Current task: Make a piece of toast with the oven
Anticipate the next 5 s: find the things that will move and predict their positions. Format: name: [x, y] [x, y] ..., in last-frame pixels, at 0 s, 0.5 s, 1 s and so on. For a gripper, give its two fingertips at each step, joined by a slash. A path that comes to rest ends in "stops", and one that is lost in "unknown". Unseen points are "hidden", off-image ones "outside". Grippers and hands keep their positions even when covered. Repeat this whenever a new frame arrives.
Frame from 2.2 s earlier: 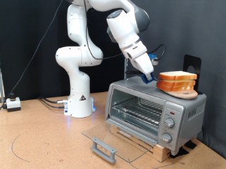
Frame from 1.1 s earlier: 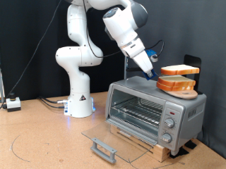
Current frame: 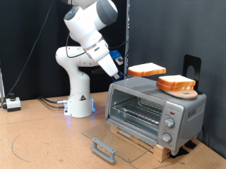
slice of white bread: [147, 70] [135, 73] [116, 77] [107, 82] [106, 98] [112, 108] [126, 109] [131, 109] [136, 108] stops
fork with blue grip block: [119, 75] [107, 77] [87, 81] [77, 86] [78, 99] [85, 108] [102, 110] [108, 108] [113, 106] [116, 104] [113, 104]
gripper: [117, 77]/[115, 74] [106, 80]/[103, 77] [85, 85]/[84, 81] [76, 89]/[75, 85] [74, 104]/[73, 100] [84, 113]/[81, 109] [102, 114]/[98, 109] [113, 112]/[109, 108] [115, 111]/[111, 108] [117, 106]/[112, 104] [113, 107]/[108, 104]

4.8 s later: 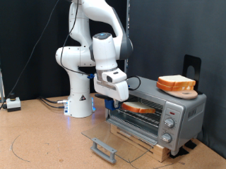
slice of white bread: [138, 108] [137, 108] [138, 108] [140, 107] [142, 106] [142, 107] [142, 109] [142, 109] [142, 109] [145, 108] [145, 108]
fork with blue grip block: [115, 103] [111, 104] [114, 103] [119, 102] [121, 101] [115, 102] [107, 104] [105, 105] [107, 106] [110, 106] [100, 108]
gripper: [115, 106]/[110, 104] [111, 108]/[106, 105] [112, 107]/[107, 105] [120, 105]/[115, 102] [123, 104]/[118, 102] [116, 106]/[111, 103] [107, 109]/[102, 106] [105, 110]/[100, 107] [108, 109]/[103, 107] [111, 110]/[106, 107] [105, 109]/[101, 106]

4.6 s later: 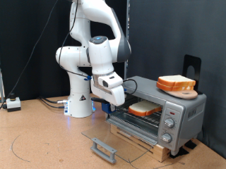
fork with blue grip block: [111, 106] [98, 108] [92, 105] [96, 91] [99, 78] [107, 74] [119, 73] [130, 72] [135, 75] [137, 79] [137, 79]
gripper: [112, 110]/[106, 107] [101, 109]/[97, 106] [91, 111]/[88, 107] [96, 93]/[92, 91] [99, 76]/[95, 75] [110, 75]/[105, 74] [124, 74]/[118, 72] [135, 72]/[129, 71] [138, 79]/[132, 77] [144, 77]/[134, 74] [142, 68]/[130, 67]

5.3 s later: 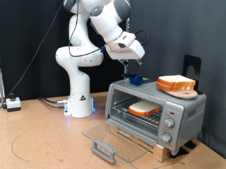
gripper: [139, 65]/[127, 65] [131, 65]/[119, 66] [114, 71]/[104, 70] [99, 75]/[90, 74] [107, 77]/[104, 70] [104, 85]/[106, 74] [93, 88]/[100, 73] [76, 97]/[85, 80] [64, 103]/[73, 86] [69, 103]/[78, 85] [68, 117]/[78, 100]

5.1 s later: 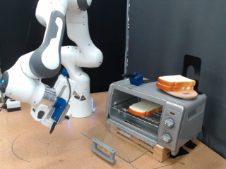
glass oven door with gray handle: [118, 142] [118, 142] [118, 142] [118, 142] [118, 138] [121, 129] [126, 122] [131, 115] [135, 110] stops
gripper: [68, 117]/[78, 100] [67, 129]/[77, 111] [71, 141]/[80, 124] [83, 141]/[91, 125] [88, 128]/[92, 111] [89, 115]/[92, 97] [96, 104]/[98, 86] [105, 98]/[107, 81] [106, 98]/[110, 81] [91, 104]/[98, 88] [97, 105]/[103, 88]

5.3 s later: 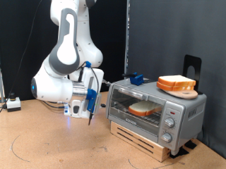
gripper: [105, 105]/[110, 87] [113, 111]/[119, 92] [124, 115]/[129, 95] [129, 119]/[133, 99] [141, 134]/[145, 112] [148, 146]/[153, 124] [148, 153]/[153, 132] [153, 149]/[157, 128] [158, 149]/[162, 129] [161, 146]/[164, 130] [162, 140]/[163, 137]

